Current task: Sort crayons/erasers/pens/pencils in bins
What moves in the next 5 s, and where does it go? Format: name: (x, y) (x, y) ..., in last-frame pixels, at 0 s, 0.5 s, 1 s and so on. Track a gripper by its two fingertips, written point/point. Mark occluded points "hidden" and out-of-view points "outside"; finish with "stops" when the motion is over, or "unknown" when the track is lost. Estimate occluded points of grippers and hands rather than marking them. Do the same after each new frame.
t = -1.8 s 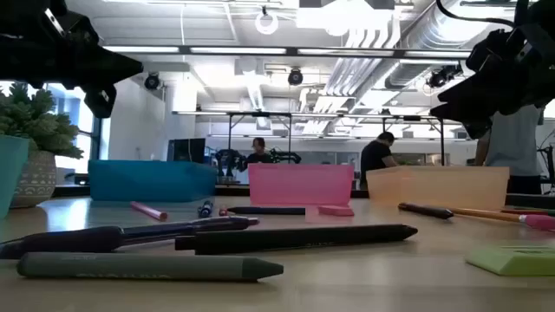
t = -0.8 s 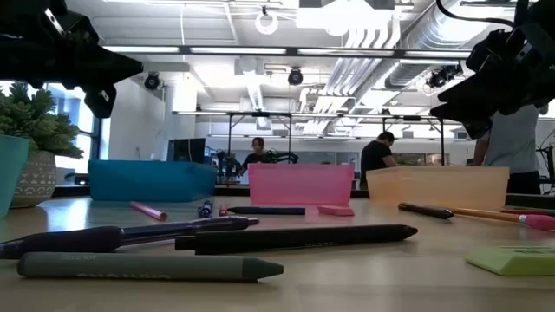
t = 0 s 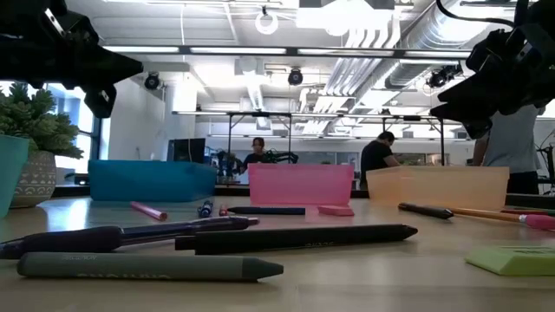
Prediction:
robot's left gripper: (142, 67)/(142, 67) (142, 67)/(142, 67) (142, 67)/(142, 67) (146, 65)/(146, 65) (146, 57)/(146, 57) (145, 53)/(145, 53) (148, 58)/(148, 58) (149, 63)/(147, 54) stops
robot's right gripper: (438, 102)/(431, 115) (438, 102)/(431, 115) (438, 102)/(431, 115) (436, 95)/(430, 110) (421, 83)/(421, 102) (422, 29)/(419, 49) (427, 49)/(437, 68) (453, 95)/(473, 108) (477, 140)/(507, 151) (522, 193)/outside (531, 225)/outside

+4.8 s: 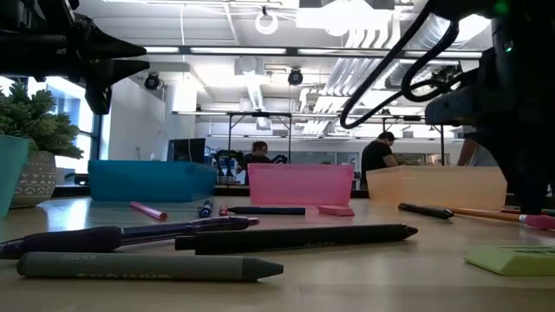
orange pencil with pink cap eraser: (508, 218) (508, 218) (506, 206) (499, 177) (481, 139) (437, 90) (433, 85) (438, 96) (444, 124) (450, 153) (450, 166)
robot's left gripper: (149, 62)/(147, 52) (149, 62)/(147, 52) (149, 62)/(147, 52) (149, 62)/(147, 52) (149, 63)/(147, 54) (150, 73)/(147, 59) (148, 47)/(142, 30) (150, 14)/outside (192, 31)/(193, 20) (210, 44)/(210, 35) (219, 74)/(227, 60)
robot's right gripper: (532, 215)/outside (539, 234)/outside outside outside (470, 131)/(472, 131) (429, 88)/(431, 88) (436, 85)/(437, 85) (448, 96)/(449, 96) (445, 132)/(446, 132) (453, 155)/(454, 155) (452, 166)/(452, 166)

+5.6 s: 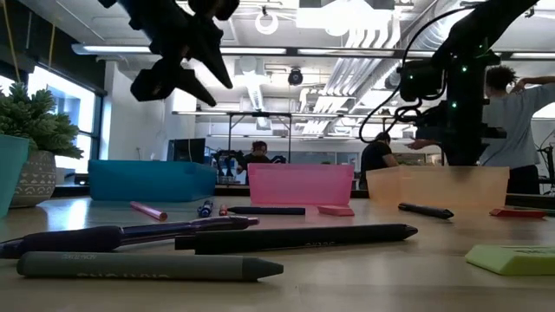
blue pen: (206, 209) (206, 209) (206, 209) (206, 209) (206, 209) (206, 209) (206, 209) (206, 209) (200, 209) (191, 209) (190, 208)
robot's left gripper: (217, 104)/(230, 90) (204, 138)/(221, 126) (202, 134)/(218, 122) (220, 87)/(232, 76) (207, 103)/(215, 98) (204, 119)/(222, 110) (203, 155)/(225, 148) (200, 186)/(222, 182) (195, 199)/(214, 197) (190, 215)/(209, 214) (188, 217)/(207, 217)
robot's right gripper: (458, 182)/(459, 182) (462, 188)/(464, 187) (460, 189)/(468, 188) (451, 176)/(460, 176) (451, 169)/(460, 169) (458, 169)/(468, 169) (438, 128)/(447, 128) (435, 123)/(444, 123) stops

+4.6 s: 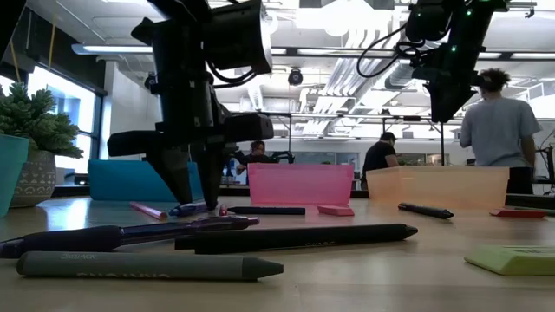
blue pen: (191, 209) (189, 208) (187, 208) (188, 205) (192, 191) (192, 157) (193, 117) (178, 120) (170, 140) (176, 156) hidden
pink crayon: (148, 211) (145, 211) (140, 211) (135, 211) stops
robot's left gripper: (186, 219)/(206, 219) (189, 217)/(207, 217) (195, 214)/(200, 214) (199, 210)/(202, 209) (205, 201)/(208, 201) (205, 157)/(208, 157) (200, 115)/(202, 115) (181, 121)/(183, 122) (177, 141)/(178, 141) (179, 162)/(180, 162) (178, 168)/(180, 168)
robot's right gripper: (435, 123)/(443, 123) (436, 124)/(443, 124) (436, 124)/(443, 124) (436, 124)/(443, 124) (436, 124)/(443, 124) (436, 124)/(443, 123) (429, 122)/(433, 122) (401, 111)/(409, 114) (385, 100)/(394, 105) (380, 96)/(389, 103) (369, 84)/(379, 92)

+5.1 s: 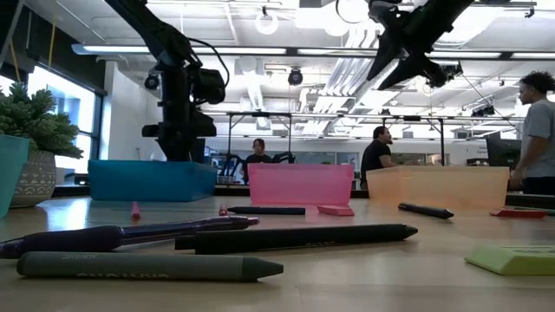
robot's left gripper: (178, 168)/(181, 168) (177, 163)/(184, 163) (188, 124)/(193, 122) (185, 106)/(191, 101) (186, 89)/(192, 80) (174, 75)/(179, 63) (162, 69)/(165, 58) (145, 85)/(148, 80) stops
robot's right gripper: (368, 81)/(377, 90) (345, 67)/(354, 78) (343, 71)/(353, 80) (361, 98)/(373, 105) (376, 89)/(390, 97) (385, 83)/(399, 92) (319, 76)/(335, 89) (316, 127)/(333, 135) (319, 167)/(338, 172) (323, 178)/(342, 181) (327, 205)/(346, 206)

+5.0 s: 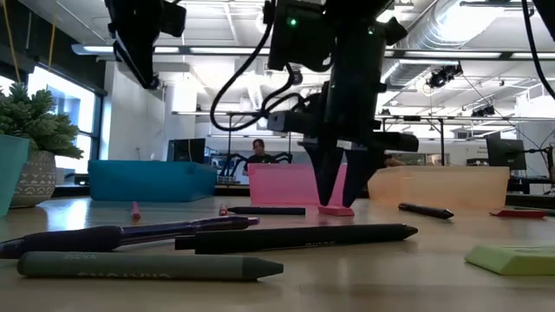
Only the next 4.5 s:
pink eraser: (336, 211) (336, 211) (340, 211) (336, 204) (324, 188) (312, 172) (300, 157) hidden hidden hidden
robot's left gripper: (149, 87)/(150, 83) (149, 87)/(149, 83) (146, 93)/(146, 90) (143, 97)/(143, 94) (145, 98)/(144, 96) (151, 97)/(152, 95) (162, 95)/(167, 92) (175, 92)/(183, 88) (179, 88)/(188, 83) (180, 79)/(190, 72)
robot's right gripper: (327, 205)/(346, 206) (339, 220)/(359, 219) (349, 221)/(355, 221) (333, 200)/(340, 200) (290, 146)/(297, 146) (290, 141)/(295, 142) (296, 155)/(300, 155) (300, 179)/(303, 179) (300, 184)/(306, 185) (306, 161)/(314, 163)

